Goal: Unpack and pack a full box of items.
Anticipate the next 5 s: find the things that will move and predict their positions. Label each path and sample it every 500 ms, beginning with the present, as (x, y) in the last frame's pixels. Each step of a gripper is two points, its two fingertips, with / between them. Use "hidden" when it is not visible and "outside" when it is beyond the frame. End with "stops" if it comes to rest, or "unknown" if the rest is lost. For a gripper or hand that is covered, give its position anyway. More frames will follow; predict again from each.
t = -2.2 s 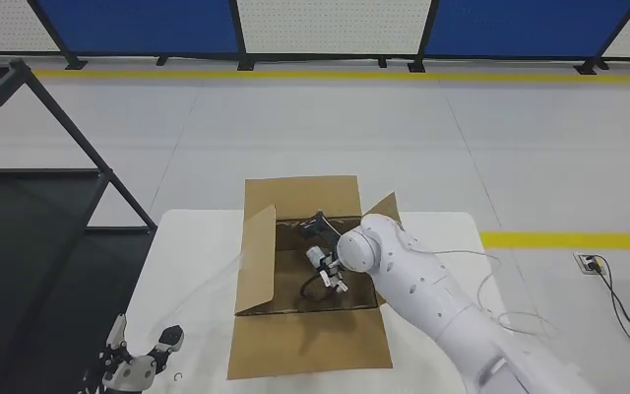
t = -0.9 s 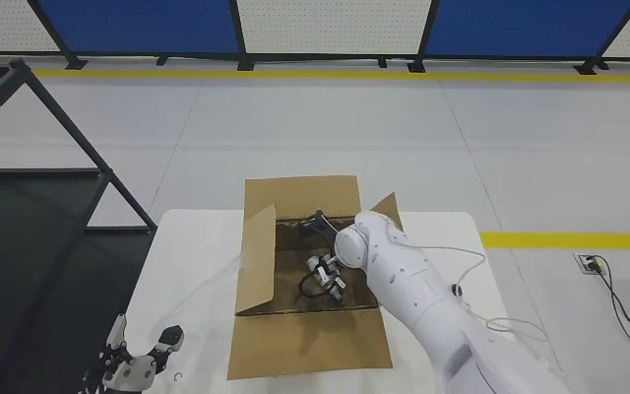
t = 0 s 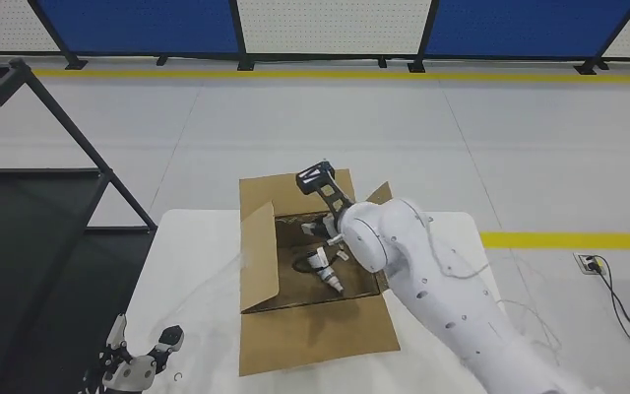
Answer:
green-handled ratchet wrench: hidden (462, 325) (462, 325) (462, 325) (462, 325) (462, 325) (462, 325) (463, 321) (466, 298) (465, 272) (461, 251)
robot's right gripper: (302, 229)/(351, 202) (401, 245)/(473, 233) (454, 290)/(514, 300) (450, 301)/(508, 312) (446, 314)/(490, 320) (449, 315)/(477, 319) (449, 319)/(472, 322) (459, 320)/(460, 320) (468, 295)/(470, 295) (459, 275)/(460, 275) (458, 253)/(460, 253)

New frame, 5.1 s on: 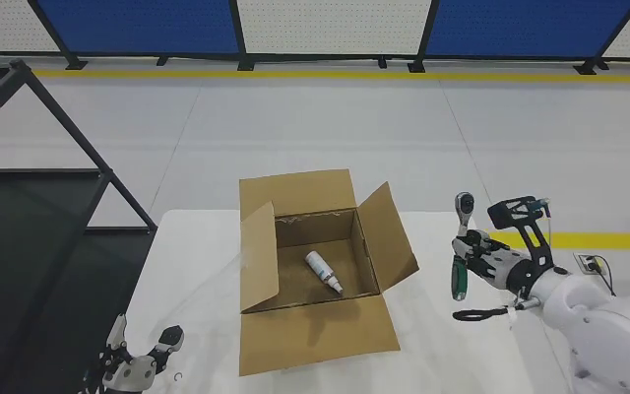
small white bottle: (324, 272) (324, 272) (324, 272) (324, 272) (324, 272) (324, 272) (321, 274) (301, 285) (280, 296) (283, 295) (287, 294)
green-handled ratchet wrench: (461, 246) (377, 218) (348, 234) (339, 247) (331, 259) (332, 265) (334, 273) stops
robot's right gripper: (457, 240)/(458, 240) (370, 210)/(371, 209) (345, 219)/(346, 218) (332, 242)/(333, 241) (327, 254)/(328, 253) (330, 257)/(331, 256) (335, 268)/(336, 267) (329, 277)/(330, 276) (313, 279)/(348, 251) (316, 223)/(360, 199) (351, 228)/(403, 200)

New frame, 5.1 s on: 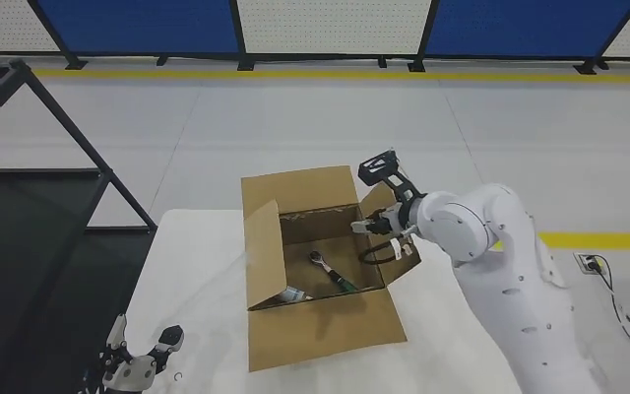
cardboard box: (322, 265) (322, 265) (322, 265) (322, 266) (317, 276) (318, 287) stops
small white bottle: (287, 294) (287, 294) (287, 294) (287, 294) (289, 299) (296, 307) stops
green-handled ratchet wrench: (335, 274) (335, 274) (335, 274) (335, 274) (332, 286) (336, 300) (340, 304) stops
robot's left gripper: (180, 330)/(115, 317) (180, 330)/(115, 317) (180, 330)/(115, 317) (180, 330)/(115, 317) (180, 329)/(116, 317) (180, 330)/(116, 317) (180, 329)/(116, 317) (180, 329)/(115, 316) (177, 320)/(107, 311) (178, 319)/(109, 310) (172, 303)/(96, 297)
robot's right gripper: (351, 228)/(402, 200) (352, 225)/(403, 199) (381, 209)/(429, 202) (383, 226)/(403, 223) (389, 247)/(389, 247) (400, 270)/(400, 270) (392, 262)/(418, 266) (393, 256)/(427, 264) (419, 253)/(422, 269) (418, 253)/(423, 270) (379, 240)/(382, 260)

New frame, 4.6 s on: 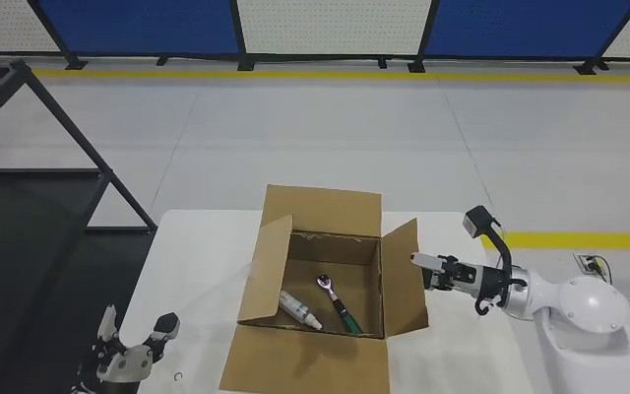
cardboard box: (320, 290) (315, 290) (315, 290) (315, 290) (315, 290) (315, 290) (315, 290) (315, 288) (315, 282) (316, 276) (316, 272)
robot's left gripper: (175, 316)/(105, 307) (175, 298)/(100, 291) (225, 289)/(173, 270) (262, 299)/(243, 274) (272, 309)/(265, 283) (272, 309)/(264, 283) (226, 292)/(182, 268) (179, 334)/(128, 312) (217, 384)/(193, 357) (239, 363)/(194, 327) (246, 307)/(193, 272)
robot's right gripper: (412, 256)/(416, 271) (366, 238)/(371, 259) (333, 243)/(347, 267) (331, 260)/(345, 282) (330, 254)/(341, 279) (325, 258)/(344, 283) (325, 256)/(344, 282) (338, 252)/(350, 272) (367, 242)/(374, 261) (381, 223)/(385, 249) (401, 195)/(398, 227)

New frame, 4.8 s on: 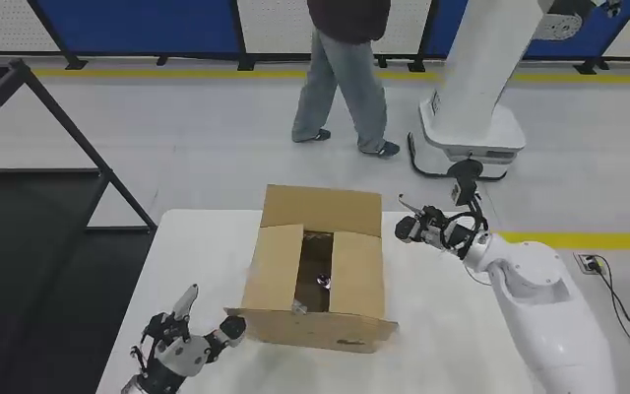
cardboard box: (316, 272) (316, 272) (316, 272) (314, 271) (312, 275) (311, 282) (311, 286) stops
robot's left gripper: (244, 323)/(190, 285) (247, 306)/(195, 270) (264, 276)/(218, 238) (271, 272)/(230, 232) (271, 276)/(231, 235) (274, 281)/(235, 240) (272, 287)/(230, 247) (269, 286)/(228, 246) (238, 283)/(178, 254) (191, 327)/(131, 308) (201, 317)/(145, 300)
robot's right gripper: (401, 195)/(399, 227) (405, 184)/(402, 220) (404, 177)/(404, 214) (385, 187)/(383, 220) (382, 176)/(372, 208) (378, 187)/(368, 212) (359, 222)/(361, 244) (354, 233)/(360, 263) (351, 240)/(358, 271) (347, 238)/(355, 269) (344, 238)/(353, 268)

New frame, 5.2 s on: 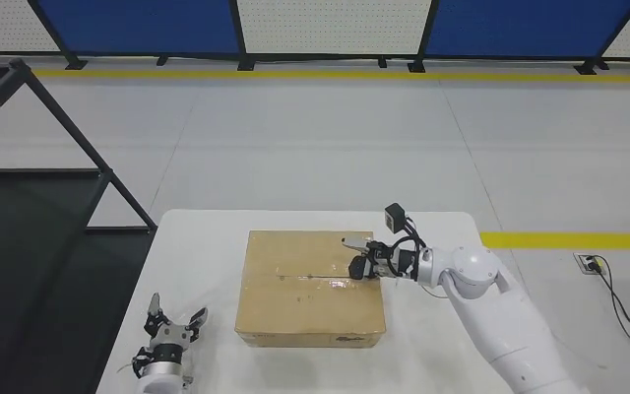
clear tape strip: (194, 306) (189, 299) (185, 291) (184, 280) (190, 263) (200, 249) (233, 244) (263, 243) (281, 247) (295, 253) (304, 262)
robot's left gripper: (204, 313)/(151, 295) (175, 300)/(110, 296) (141, 297)/(66, 300) (129, 276)/(42, 283) (140, 245)/(46, 248) (183, 222)/(96, 211) (240, 220)/(171, 199) (278, 233)/(227, 204) (310, 243)/(280, 211) (339, 247)/(322, 215) (359, 252)/(355, 222)
robot's right gripper: (344, 239)/(352, 269) (342, 239)/(351, 270) (342, 239)/(351, 270) (343, 238)/(351, 270) (343, 241)/(350, 273) (345, 241)/(351, 272) (354, 236)/(357, 269) (362, 238)/(363, 271) (367, 237)/(366, 270) (372, 239)/(369, 272) (376, 238)/(372, 272)

